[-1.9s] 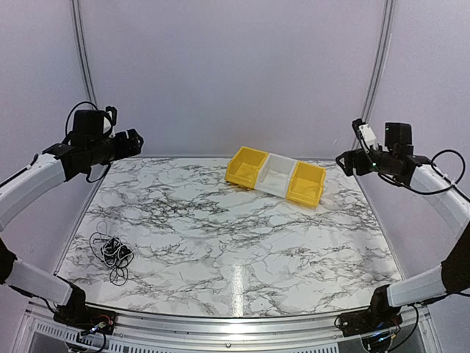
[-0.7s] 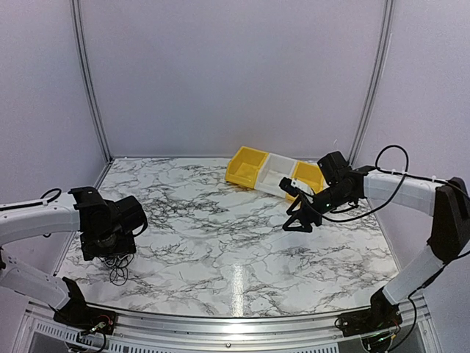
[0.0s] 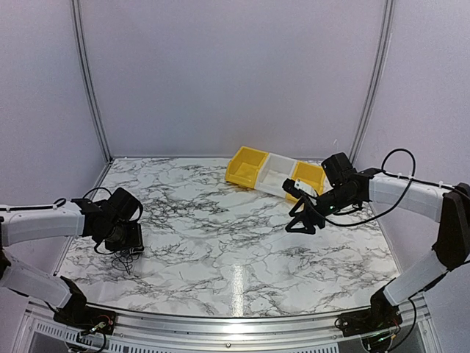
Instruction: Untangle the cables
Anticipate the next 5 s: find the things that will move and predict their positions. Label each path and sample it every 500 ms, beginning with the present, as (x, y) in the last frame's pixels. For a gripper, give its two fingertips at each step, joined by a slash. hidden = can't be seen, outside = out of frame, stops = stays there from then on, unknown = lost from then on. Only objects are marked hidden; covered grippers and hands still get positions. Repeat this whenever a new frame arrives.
black cable bundle: (126, 251) (173, 249) (180, 249) (181, 249) (181, 249) (186, 252) (193, 255) (206, 256) (213, 252) stops
white cable: (131, 249) (190, 250) (201, 252) (203, 253) (203, 253) (200, 243) (203, 239) (214, 233) (218, 221) (231, 149) (269, 94)
white cable: (128, 249) hidden (190, 250) (190, 250) (190, 250) (191, 248) (196, 248) (208, 249) (215, 244) stops
white cable: (131, 250) hidden (198, 251) (198, 251) (198, 251) (198, 251) (202, 252) (214, 251) (220, 249) (225, 249) (225, 249)
robot's left gripper: (125, 243)/(141, 241) (199, 251)/(210, 253) (184, 216)/(207, 216) (157, 223)/(180, 219) (155, 220)/(176, 220) (164, 223)/(185, 235) (182, 215)/(199, 230) (205, 220)/(220, 232) (209, 215)/(219, 220) (217, 229)/(221, 230) (203, 247)/(212, 249)
robot's right gripper: (286, 230)/(290, 215) (287, 230)/(290, 216) (274, 231)/(274, 217) (237, 262)/(234, 245) (231, 262)/(229, 253) (228, 249)/(228, 249) (219, 221)/(218, 221) (223, 207)/(223, 207) (225, 192)/(225, 191) (248, 88)/(248, 87) (284, 27)/(284, 27)

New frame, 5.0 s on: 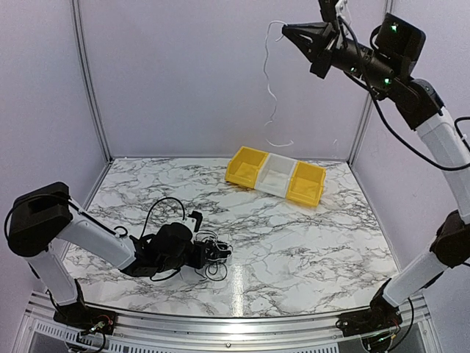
white cable: (272, 89) (268, 126) (293, 142) (307, 150) (318, 158) (314, 168) (310, 177) (308, 185) (308, 187) stops
robot's left gripper: (203, 247)/(213, 249) (201, 233)/(216, 234) (194, 227)/(211, 227) (194, 223)/(212, 222) (194, 224)/(212, 223) (194, 225)/(212, 224) (193, 229)/(211, 227) (194, 233)/(212, 232) (199, 233)/(217, 234) stops
robot's right gripper: (284, 30)/(284, 29) (285, 82)/(285, 81) (312, 104)/(313, 104) (325, 111)/(325, 111) (332, 125)/(332, 125) (323, 153)/(323, 153) (319, 173)/(319, 173) (315, 176)/(318, 175) (325, 178)/(330, 174) (324, 201)/(326, 197) (325, 204)/(327, 199)

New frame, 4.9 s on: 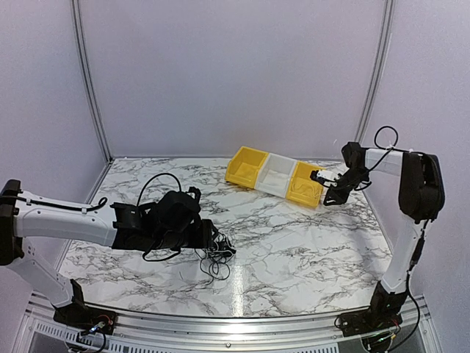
robot's left gripper: (199, 233)/(217, 233) (199, 234)/(217, 234) (200, 234)/(219, 234) (203, 235)/(221, 235) (202, 231)/(221, 231) (193, 221)/(211, 220) (197, 227)/(212, 228) (211, 232)/(216, 233) (212, 206)/(212, 206) (189, 230)/(201, 231) (185, 230)/(196, 229)
robot's right gripper: (325, 204)/(327, 200) (325, 201)/(328, 194) (323, 198)/(323, 198) (318, 170)/(318, 170) (313, 179)/(317, 174) (321, 158)/(325, 152) (272, 215)/(272, 207) (267, 208)/(267, 201) (246, 183)/(247, 175) (223, 231)/(221, 225) (221, 234)/(219, 229)

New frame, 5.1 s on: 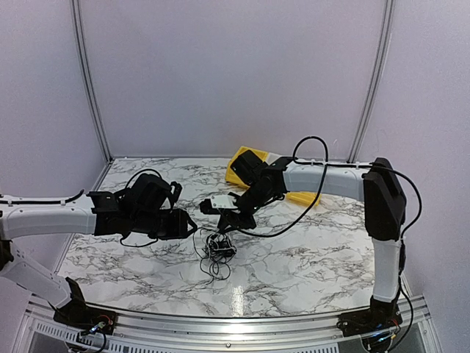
black cable bundle: (217, 253) (217, 253) (217, 253) (220, 252) (223, 250) stops
white cable: (218, 246) (218, 246) (217, 242) (227, 203) (241, 158) (257, 126) (287, 158) (307, 181) (306, 183) (306, 183) hidden
white cable: (225, 249) (225, 249) (225, 249) (232, 250) (241, 251) (248, 252) stops
robot's left gripper: (185, 229)/(196, 228) (183, 230)/(194, 228) (192, 233)/(203, 230) (222, 229)/(232, 227) (226, 242)/(234, 241) (220, 216)/(231, 217) (203, 214)/(215, 215) (201, 216)/(213, 217) (198, 219)/(210, 219) (196, 218)/(209, 218) (201, 230)/(213, 230)
robot's right gripper: (220, 233)/(219, 228) (220, 232)/(219, 228) (215, 223)/(215, 223) (202, 150)/(202, 150) (230, 56)/(230, 56) (281, 120)/(281, 120) (317, 141)/(317, 141) (316, 168)/(316, 168) (312, 175)/(312, 175) (314, 169)/(324, 163) (301, 188)/(305, 180)

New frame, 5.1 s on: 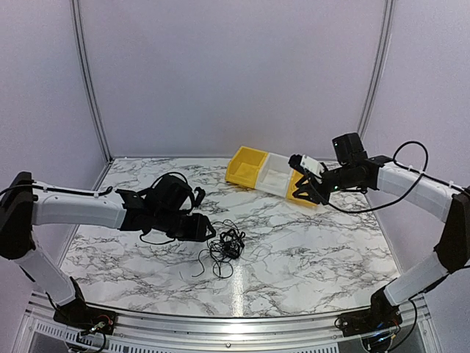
white cable: (248, 252) (248, 252) (244, 240) (232, 209) (225, 193) (224, 176) (226, 176) (225, 149) (253, 127) (257, 143) (252, 143)
robot's left gripper: (202, 234)/(215, 234) (206, 235)/(219, 234) (210, 229)/(224, 230) (213, 197)/(235, 204) (211, 199)/(225, 199) (195, 214)/(213, 214) (201, 172)/(224, 172) (194, 179)/(214, 174) (185, 201)/(205, 197) (219, 141)/(247, 138) (233, 144)/(258, 143)
robot's right gripper: (294, 195)/(296, 186) (272, 250)/(269, 236) (263, 240)/(263, 239) (242, 184)/(242, 184) (236, 169)/(236, 169) (240, 160)/(240, 159) (236, 165)/(237, 164) (241, 131)/(241, 130) (279, 104)/(279, 104) (270, 132)/(270, 132) (266, 131)/(266, 131)

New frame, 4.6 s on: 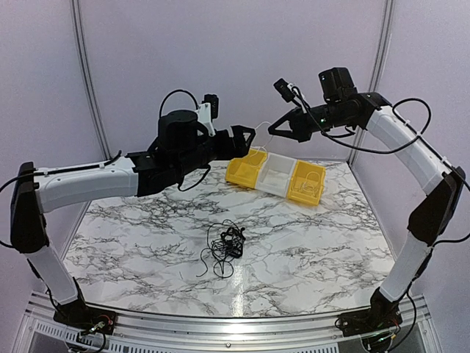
white cable: (257, 145) (250, 143) (281, 118) (309, 114) (306, 158) (305, 167) (307, 173) (305, 178) (304, 182) (304, 182) hidden
robot's left gripper: (226, 136)/(253, 133) (229, 143)/(253, 139) (206, 172)/(227, 165) (178, 184)/(199, 176) (175, 194)/(196, 187) (175, 194)/(196, 187) (175, 197)/(195, 190) (173, 202)/(193, 195) (168, 202)/(188, 194) (168, 204)/(187, 196) (168, 222)/(186, 219)
robot's right gripper: (269, 132)/(269, 132) (264, 133)/(264, 133) (291, 88)/(291, 88) (315, 112)/(315, 112) (315, 145)/(315, 145) (316, 156)/(316, 156) (321, 155)/(321, 155) (313, 170)/(313, 170) (313, 180)/(313, 180) (313, 171)/(321, 167) (306, 179)/(312, 174)

